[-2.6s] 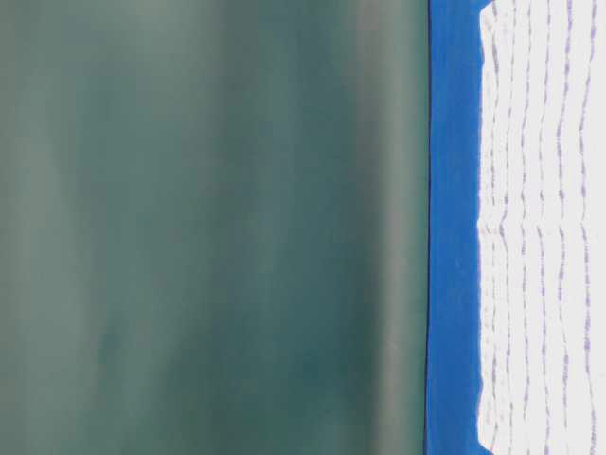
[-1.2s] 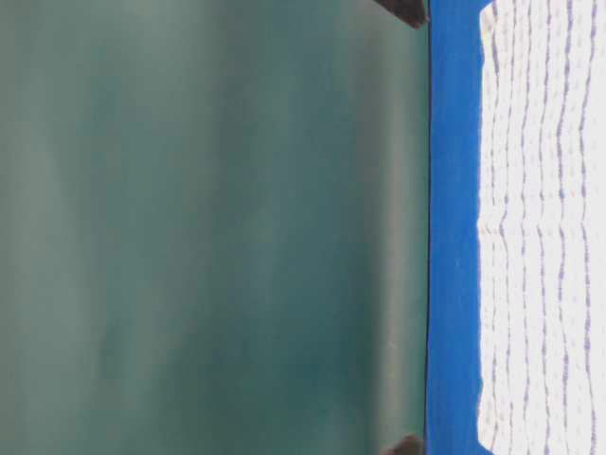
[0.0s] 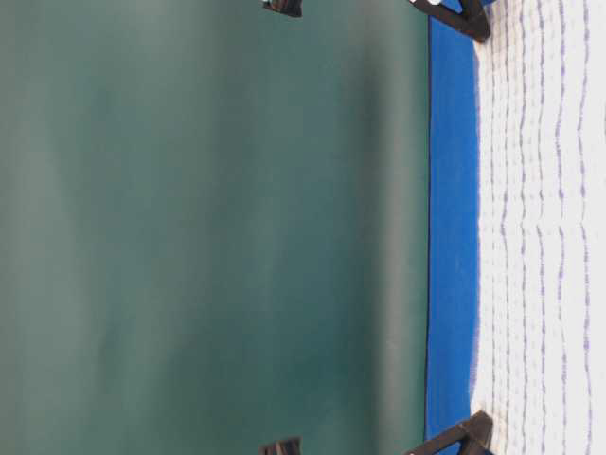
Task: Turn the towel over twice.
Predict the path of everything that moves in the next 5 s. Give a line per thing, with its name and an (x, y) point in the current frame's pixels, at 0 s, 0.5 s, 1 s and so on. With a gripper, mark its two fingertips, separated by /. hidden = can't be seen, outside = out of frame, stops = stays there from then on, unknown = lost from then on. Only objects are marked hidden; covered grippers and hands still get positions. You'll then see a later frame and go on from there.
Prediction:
white towel with blue stripes: (543, 227) (487, 230) (389, 228) (343, 231) (364, 228) (482, 226) (535, 226) (538, 229) stops
left gripper: (489, 424)/(485, 416) (359, 411)/(356, 404) (253, 399)/(249, 393) (197, 405)/(190, 400) (233, 431)/(225, 424) outside outside outside outside outside outside
right gripper: (488, 32)/(483, 39) (385, 34)/(381, 40) (271, 46)/(267, 54) (218, 44)/(212, 51) (227, 19)/(222, 27) outside outside outside outside outside outside

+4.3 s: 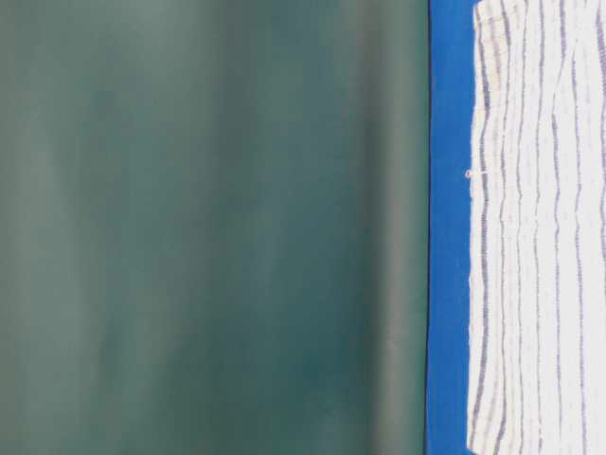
white towel with blue stripes: (540, 228) (540, 228) (540, 228) (540, 228) (540, 228) (540, 228) (539, 229) (509, 231) (447, 226) (364, 222) (338, 225)
left gripper: outside outside outside outside (459, 432)/(452, 422) (497, 411)/(492, 404) (487, 412)/(482, 405) (416, 403)/(413, 396) (330, 382)/(326, 375) (238, 364)/(234, 358) (218, 388)/(212, 381)
right gripper: outside outside outside outside (434, 25)/(427, 32) (494, 32)/(489, 41) (486, 39)/(481, 46) (429, 37)/(425, 45) (340, 44)/(335, 52) (241, 57)/(236, 64) (220, 43)/(214, 48)

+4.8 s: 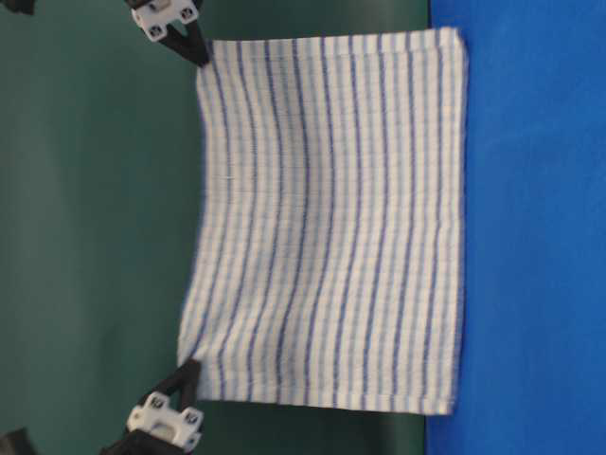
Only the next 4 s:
white towel with blue stripes: (329, 226) (349, 224) (402, 220) (491, 217) (526, 227) (539, 228) stops
left gripper: (198, 367)/(193, 360) (243, 415)/(236, 407) (269, 443)/(260, 435) outside outside outside outside outside outside
right gripper: (208, 59)/(203, 65) (236, 22)/(230, 25) (252, 0)/(245, 2) outside outside outside outside outside outside

